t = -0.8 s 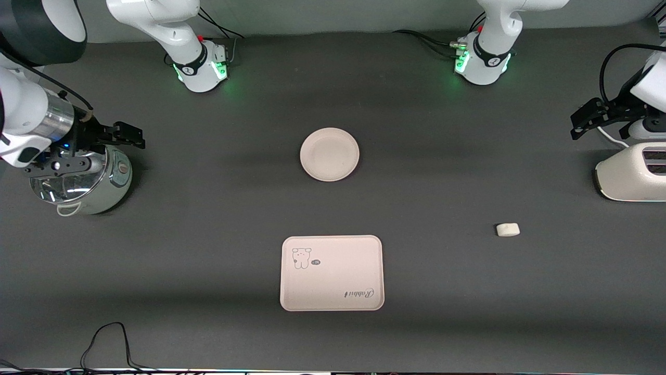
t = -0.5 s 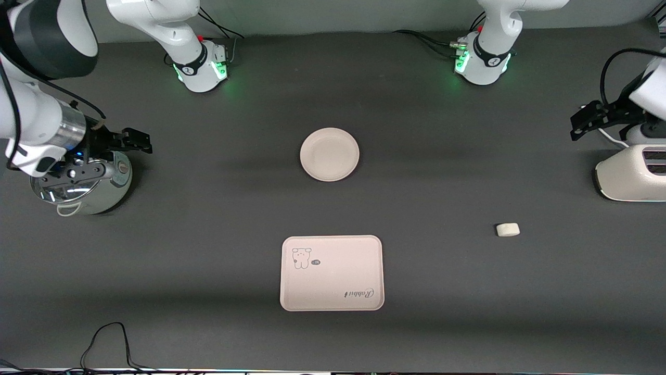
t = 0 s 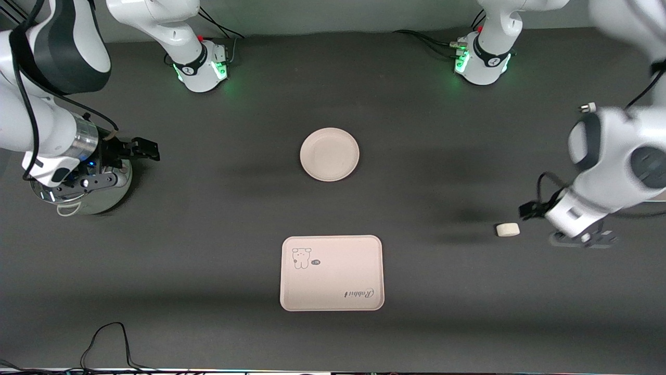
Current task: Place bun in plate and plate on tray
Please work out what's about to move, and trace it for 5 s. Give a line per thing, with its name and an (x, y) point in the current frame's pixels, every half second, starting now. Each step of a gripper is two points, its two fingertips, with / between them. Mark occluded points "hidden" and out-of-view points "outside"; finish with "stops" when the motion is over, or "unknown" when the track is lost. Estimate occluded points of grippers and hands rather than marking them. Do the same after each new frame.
small white bun: (508, 229) (508, 229) (508, 229) (481, 216) (400, 177) hidden hidden hidden (331, 155) stops
robot's left gripper: (526, 217)/(562, 217) (499, 230)/(529, 232) (503, 230)/(518, 231) (486, 222)/(493, 221) (398, 176)/(405, 174) (331, 146)/(339, 144) (323, 154)/(347, 146) (349, 163)/(376, 153) (488, 203)/(522, 193) (570, 176)/(612, 165) (597, 171)/(642, 163)
robot's right gripper: (123, 165)/(158, 158) (183, 187)/(214, 182) (228, 179)/(258, 171) (256, 176)/(283, 167) (265, 172)/(291, 165) (262, 169)/(288, 163) (260, 168)/(287, 162) (263, 165)/(289, 160) (274, 160)/(299, 158) (285, 153)/(308, 153) (293, 149)/(309, 149)

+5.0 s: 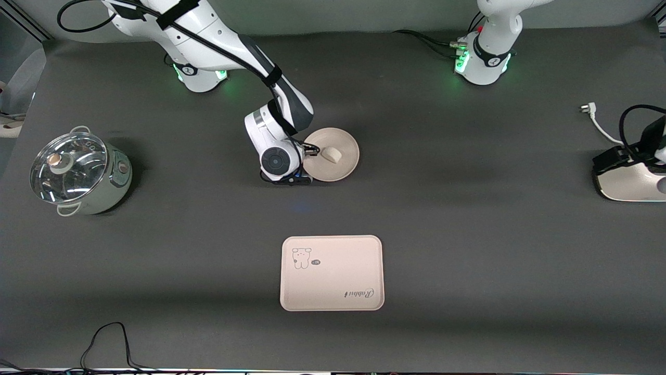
small white bun: (331, 155) (331, 155) (334, 154) (333, 156) (322, 161) (313, 178) (321, 236) (329, 249) (336, 262) (339, 268) (339, 268)
round cream plate: (330, 154) (330, 154) (332, 154) (331, 155) (319, 160) (309, 178) (313, 237) (320, 250) (327, 263) (330, 270) (330, 270)
robot's left gripper: (598, 171)/(643, 162) (596, 161)/(641, 155) (581, 161)/(625, 156) (566, 168)/(608, 164) (561, 172)/(603, 169) (565, 170)/(607, 167) (565, 167)/(607, 164) (565, 167)/(606, 164) (564, 166)/(605, 163) stops
robot's right gripper: (293, 149)/(309, 149) (301, 148)/(307, 149) (305, 148)/(306, 149) (305, 148)/(306, 149) (291, 149)/(292, 149) (276, 165)/(278, 165) (284, 226)/(286, 227) (303, 252)/(304, 253) (309, 247)/(310, 247) (297, 248)/(310, 256) (236, 254)/(265, 263)

